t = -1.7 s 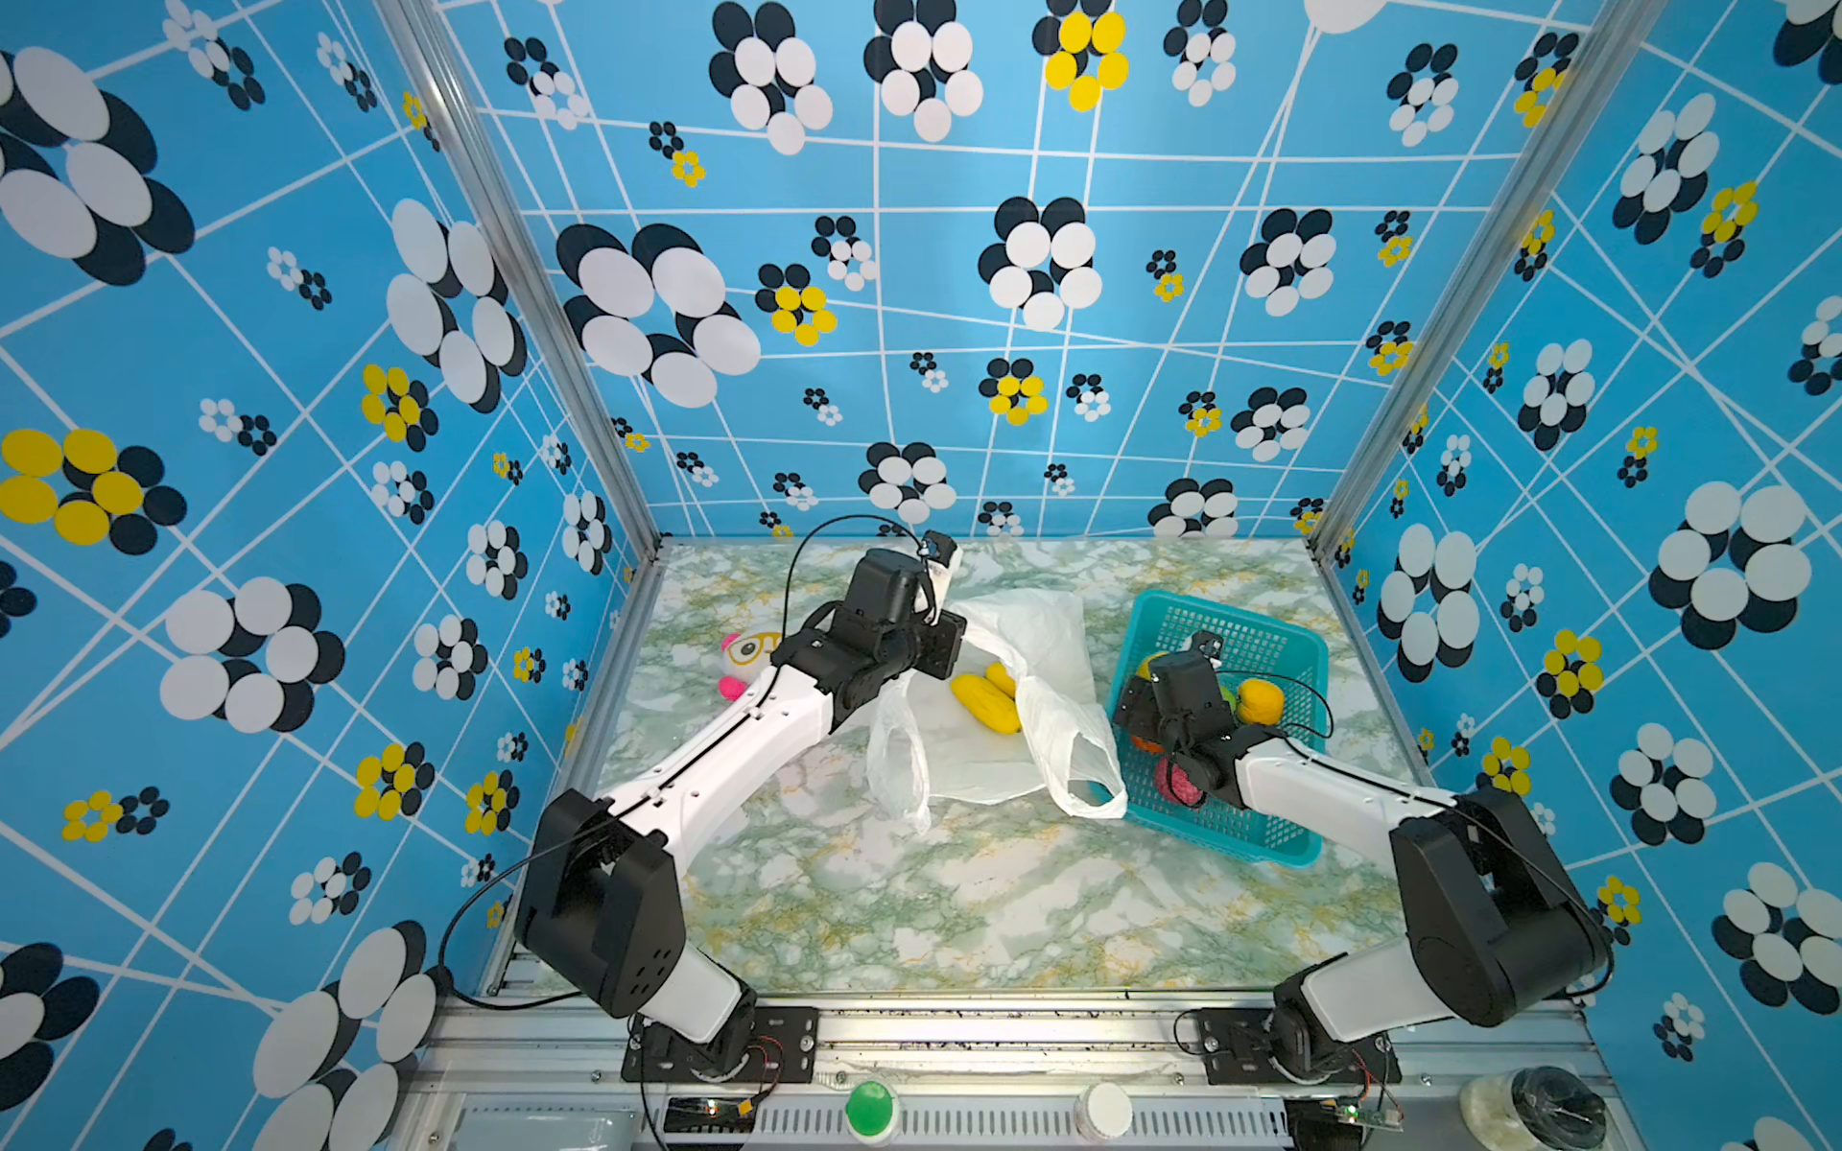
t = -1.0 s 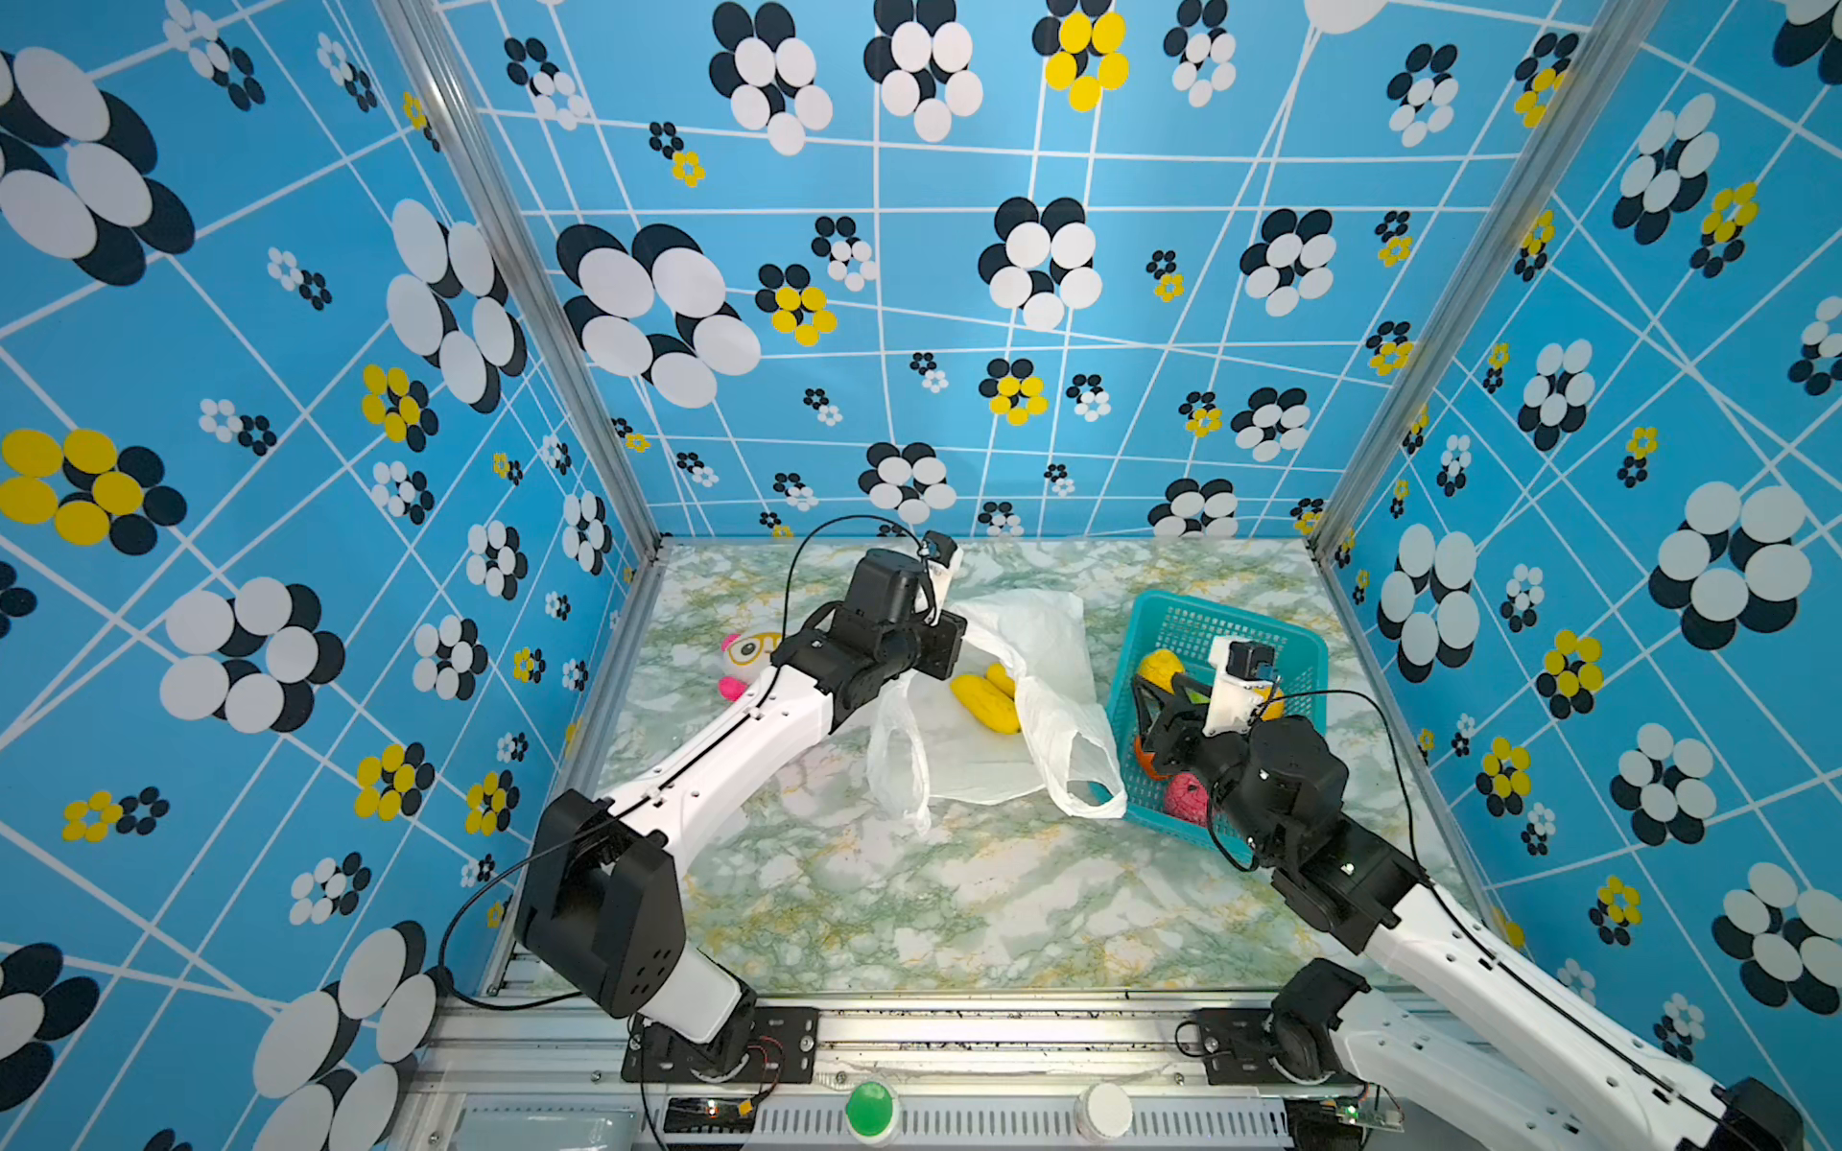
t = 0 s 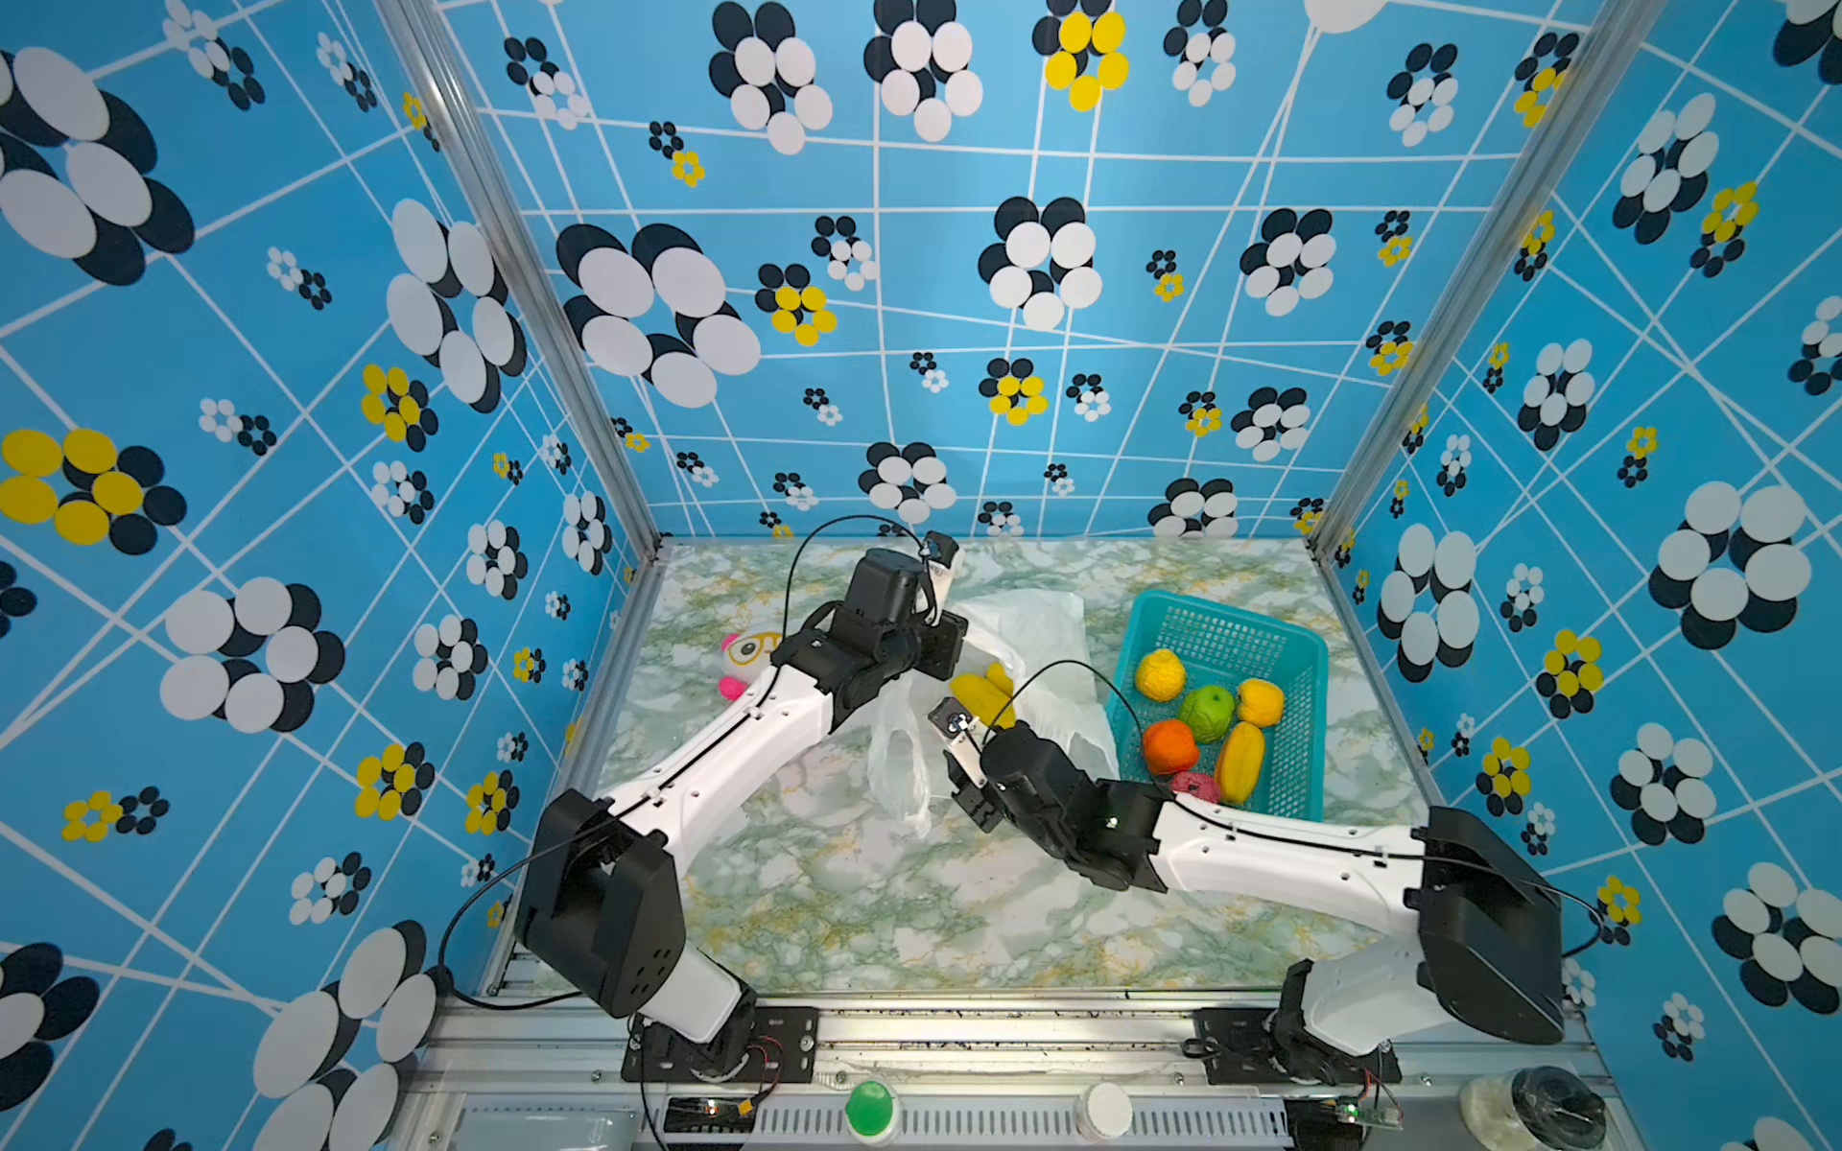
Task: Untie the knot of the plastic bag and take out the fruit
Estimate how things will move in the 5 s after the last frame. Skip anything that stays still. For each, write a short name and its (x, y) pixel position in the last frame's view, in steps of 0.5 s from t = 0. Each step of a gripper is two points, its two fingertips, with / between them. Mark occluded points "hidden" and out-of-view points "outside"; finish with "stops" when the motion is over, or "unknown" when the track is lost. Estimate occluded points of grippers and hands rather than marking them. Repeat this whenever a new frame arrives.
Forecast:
robot's right gripper: (947, 754)/(966, 734) (968, 742)/(981, 727) (985, 726)/(1010, 702) (976, 727)/(1010, 693) (985, 714)/(1020, 682) (987, 721)/(1020, 687) (1001, 709)/(1018, 692) (1018, 708)/(1026, 701) (1008, 722)/(1016, 716) (969, 712)/(1004, 682) (971, 694)/(1003, 665)

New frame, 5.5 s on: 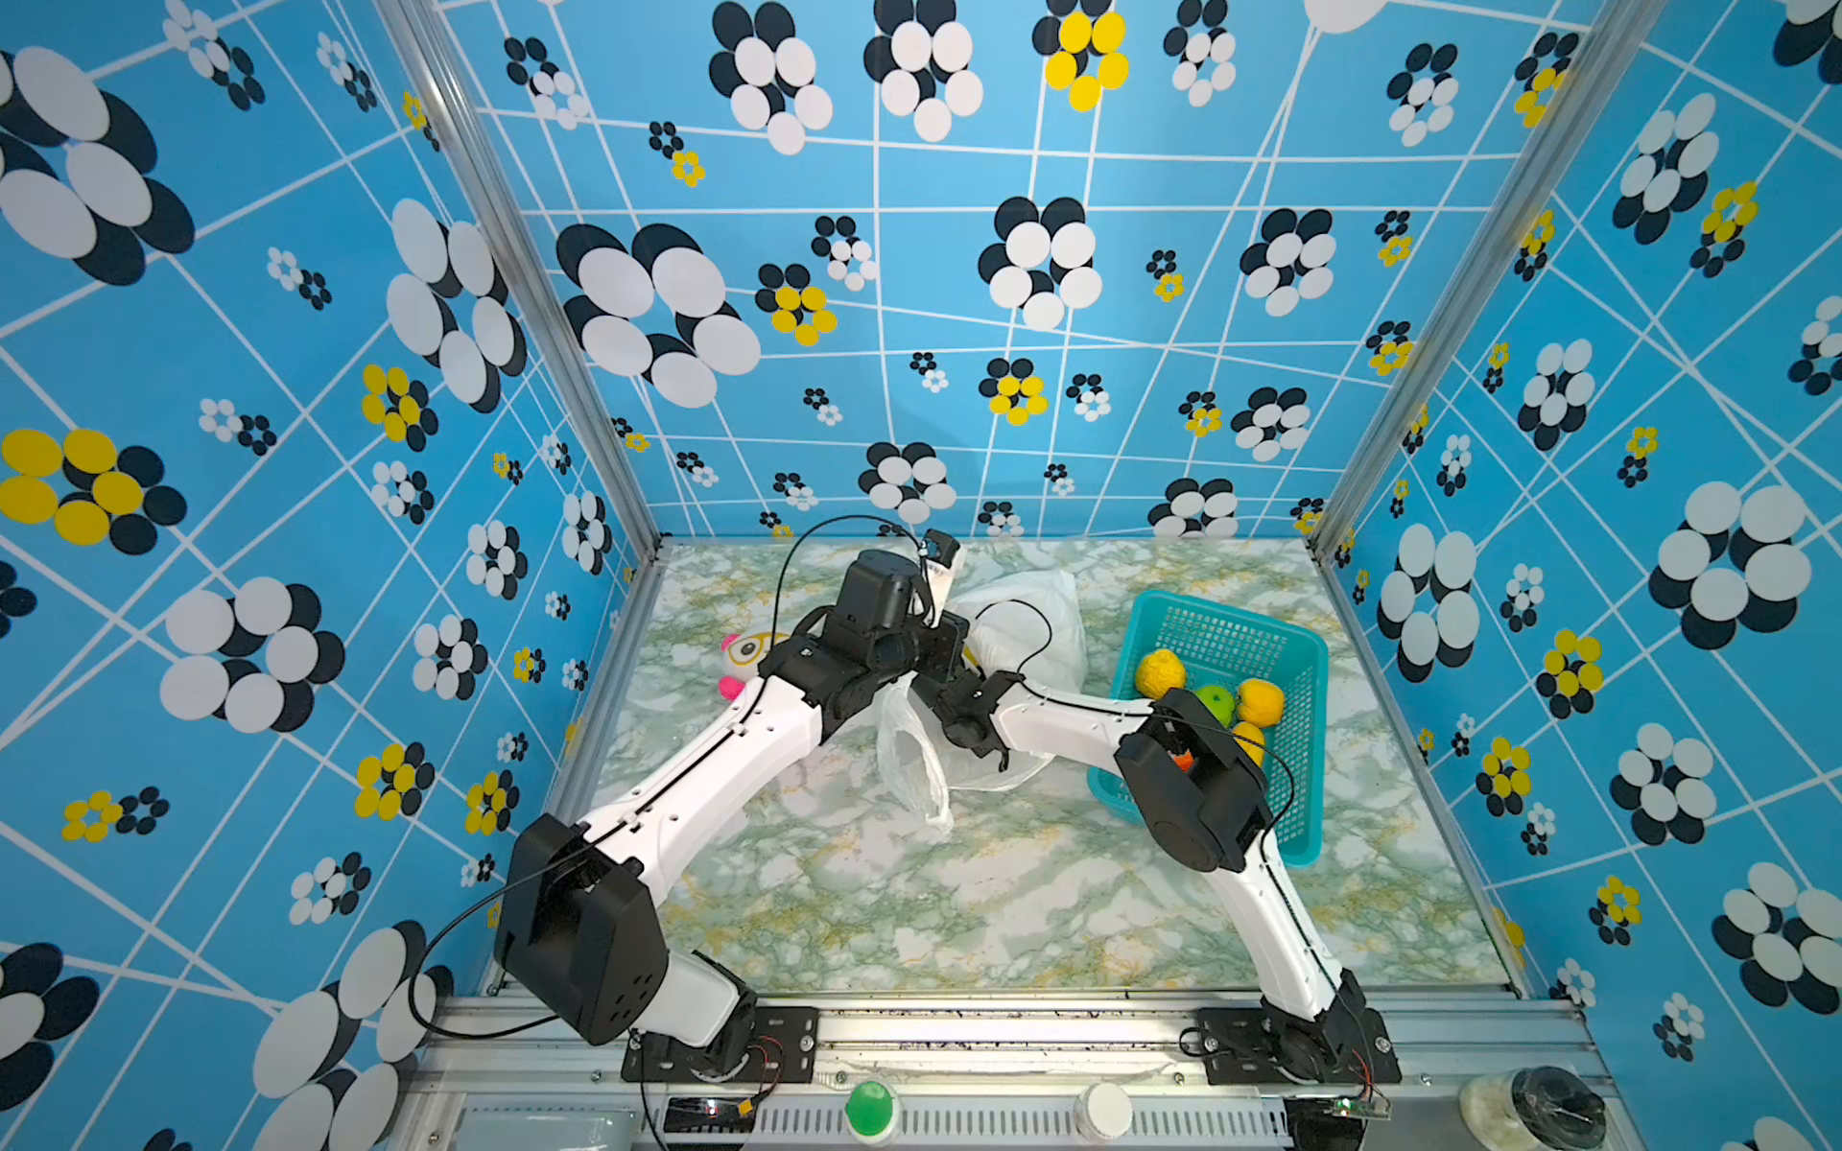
long yellow fruit: (964, 665) hidden hidden hidden (1102, 659) hidden hidden hidden (1252, 800) hidden (1252, 800)
robot's right gripper: (982, 687)/(999, 672) (999, 709)/(1015, 696) (994, 712)/(1010, 700) (1010, 712)/(1026, 700) (1098, 681)/(1118, 675) (1224, 695)/(1243, 701) (1262, 740)/(1280, 749) (1257, 744)/(1291, 764) (1265, 732)/(1301, 756) (1129, 710)/(1160, 704) (987, 727)/(1009, 706)

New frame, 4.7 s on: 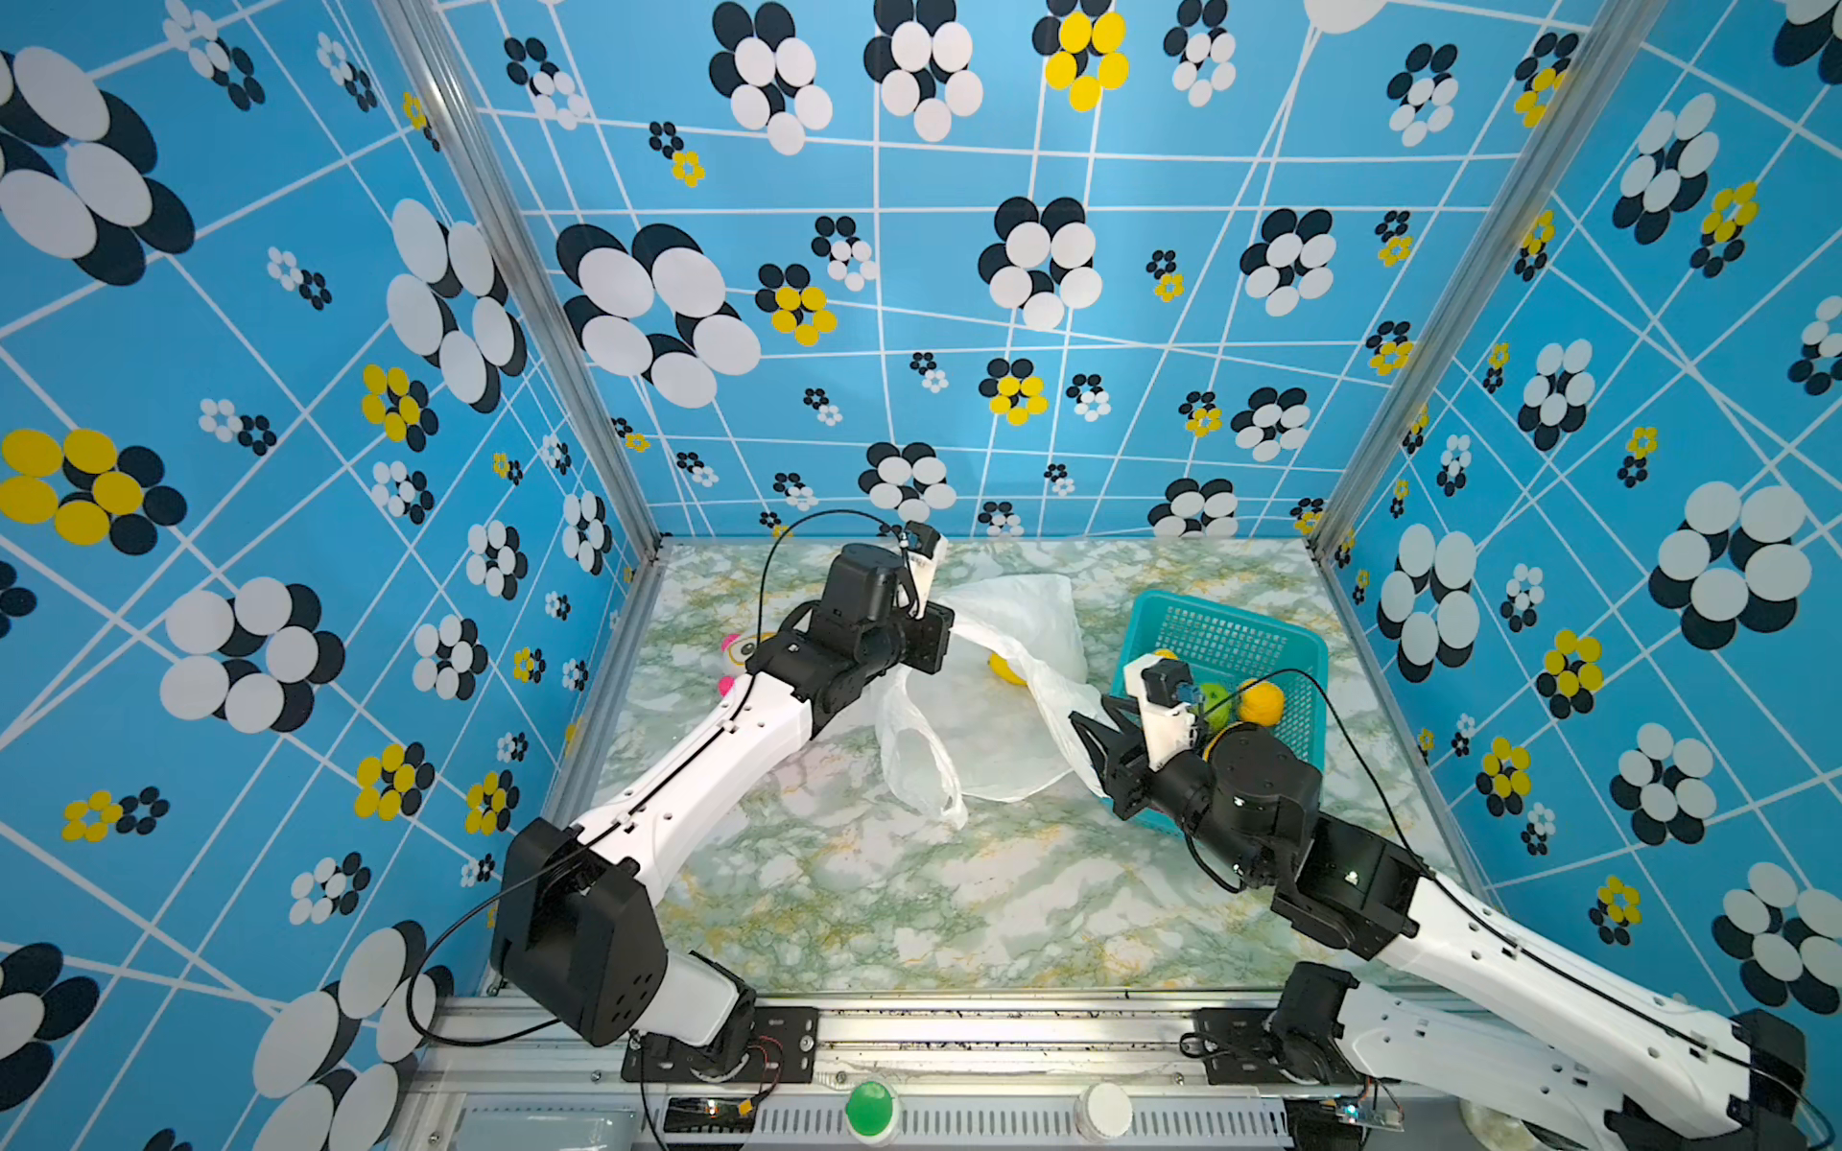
white plastic bag: (990, 696) (986, 696) (991, 696) (988, 696) (974, 696) (953, 696) (956, 696) (964, 685) (975, 684) (993, 679) (993, 679)
robot's right gripper: (1073, 718)/(1100, 701) (964, 727)/(981, 711) (979, 719)/(993, 707) (994, 717)/(1004, 707) (991, 707)/(1004, 692) (990, 687)/(1007, 663) (991, 696)/(1011, 665) (1001, 678)/(1014, 660) (1011, 685)/(1019, 675) (1006, 698)/(1014, 691) (995, 703)/(1001, 698)

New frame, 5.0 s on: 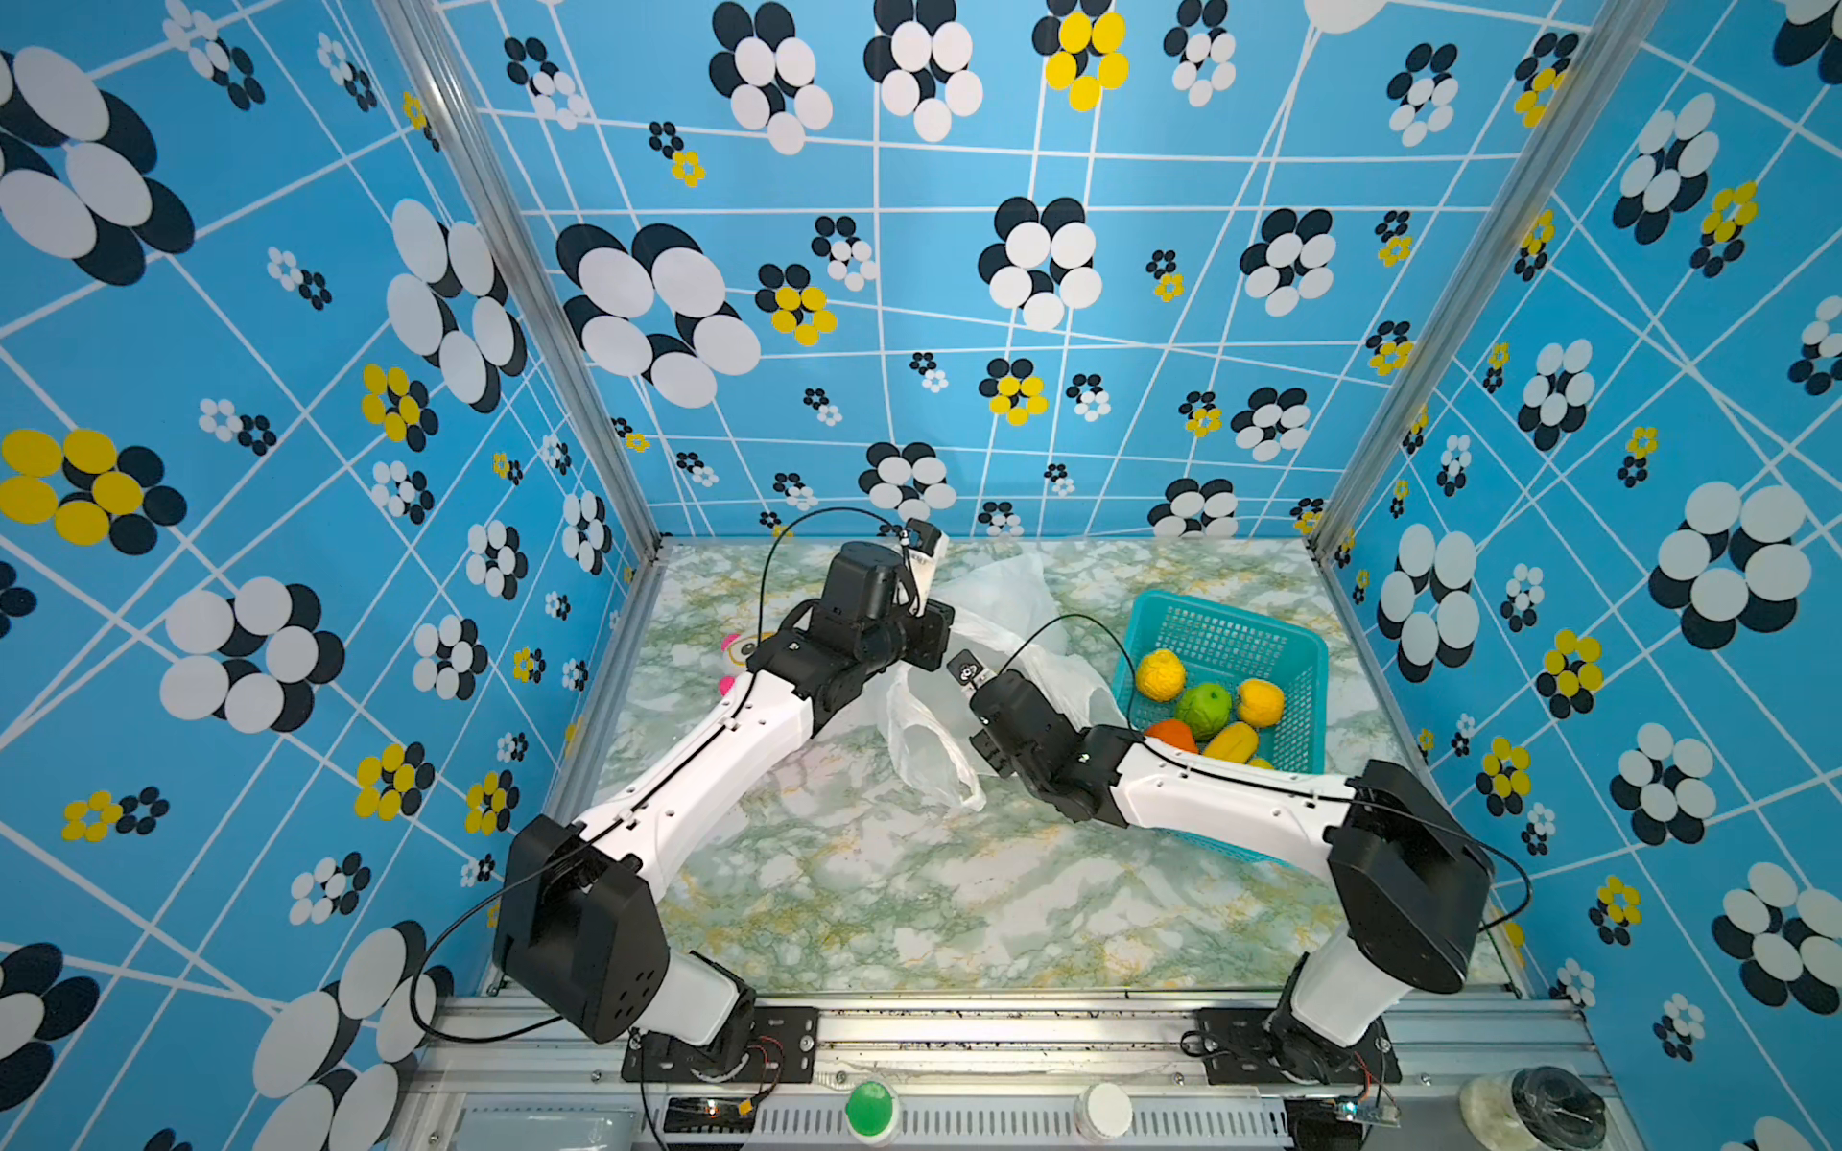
white plastic bag: (993, 679) (988, 672) (987, 666) (990, 659) (989, 659) (987, 658) (987, 653) (992, 650) (981, 674) (965, 689) (987, 633)
yellow mango: hidden (1025, 685) (1105, 660) (1207, 653) (1189, 679) (1142, 689) (1137, 697) stops
robot's left gripper: (946, 610)/(947, 610) (946, 606)/(948, 607) (943, 603)/(944, 603) (938, 601)/(939, 602) (938, 601)/(939, 602) (938, 601)/(939, 602) (937, 605)/(938, 605) (934, 606)/(971, 615) (897, 593)/(969, 604) (951, 613)/(952, 613) (987, 555)/(1010, 559)
robot's right gripper: (995, 703)/(1001, 698) (1017, 695)/(1023, 690) (1097, 671)/(1104, 669) (1218, 671)/(1225, 673) (1172, 698)/(1178, 701) (1128, 711)/(1137, 715) (1121, 703)/(1159, 719) (1165, 684)/(1210, 705) (1212, 692)/(1279, 728) (1229, 621)/(1293, 667) (1260, 630)/(1333, 677)

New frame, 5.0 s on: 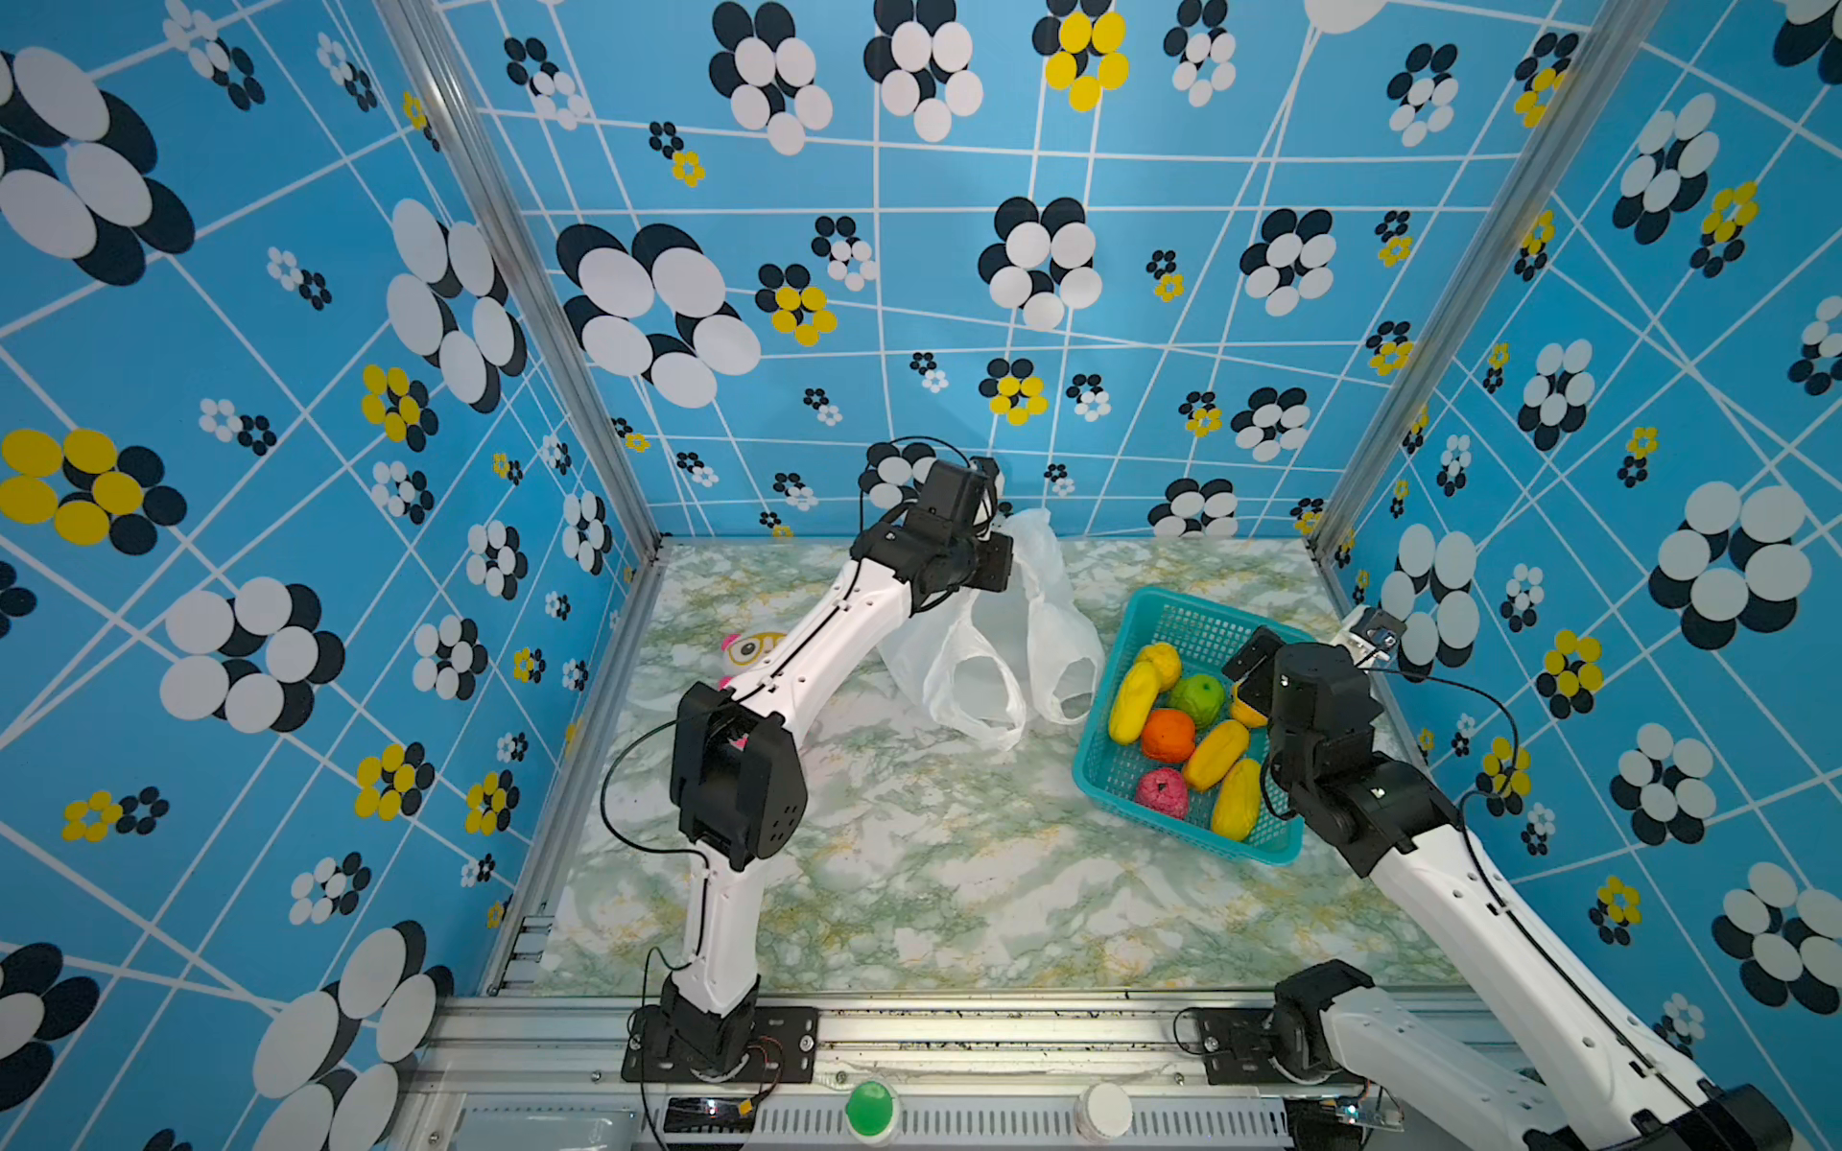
white plastic bag: (987, 633) (981, 644) (953, 657) (942, 664) (945, 669) (947, 673) (944, 672) (931, 664) stops
teal plastic basket: (1200, 719) (1200, 719) (1200, 719) (1200, 719) (1200, 719) (1200, 719) (1195, 716) (1170, 702) (1151, 691) stops
long yellow fruit: (1238, 800) (1238, 800) (1238, 800) (1238, 800) (1238, 800) (1238, 800) (1232, 796) (1209, 779) (1197, 763) stops
yellow mango: (1134, 702) (1134, 702) (1134, 702) (1134, 702) (1134, 702) (1134, 702) (1129, 699) (1106, 687) (1088, 682) stops
yellow lemon: (1157, 665) (1157, 665) (1157, 665) (1157, 665) (1157, 665) (1157, 665) (1154, 662) (1133, 648) (1108, 639) stops
green apple: (1197, 699) (1197, 699) (1197, 699) (1197, 699) (1197, 699) (1197, 699) (1193, 696) (1169, 682) (1146, 670) stops
round golden fruit: (1252, 702) (1252, 702) (1252, 702) (1252, 702) (1252, 702) (1252, 702) (1246, 699) (1217, 683) (1192, 665) stops
orange tangerine: (1166, 737) (1166, 737) (1166, 737) (1166, 737) (1166, 737) (1166, 737) (1161, 734) (1139, 720) (1123, 711) stops
pink-red fruit: (1163, 791) (1163, 791) (1163, 791) (1163, 791) (1163, 791) (1163, 791) (1159, 789) (1143, 778) (1131, 771) stops
oblong orange-yellow mango: (1215, 754) (1215, 754) (1215, 754) (1215, 754) (1215, 754) (1215, 754) (1210, 751) (1187, 736) (1169, 722) stops
robot's left gripper: (987, 555)/(1010, 559) (928, 632)/(993, 657) (896, 643)/(957, 677) (927, 644)/(978, 696) (943, 624)/(1008, 679) (694, 674)/(781, 666) (639, 750)/(715, 718) (675, 729)/(747, 705) (692, 708)/(763, 689) (719, 703)/(788, 694) (720, 700)/(790, 693)
robot's right gripper: (1260, 630)/(1333, 677) (1266, 626)/(1339, 674) (1263, 627)/(1337, 673) (1267, 626)/(1341, 673) (1289, 640)/(1366, 690) (1346, 720)/(1417, 776) (1320, 722)/(1394, 770) (1246, 690)/(1319, 714) (1225, 664)/(1297, 680) stops

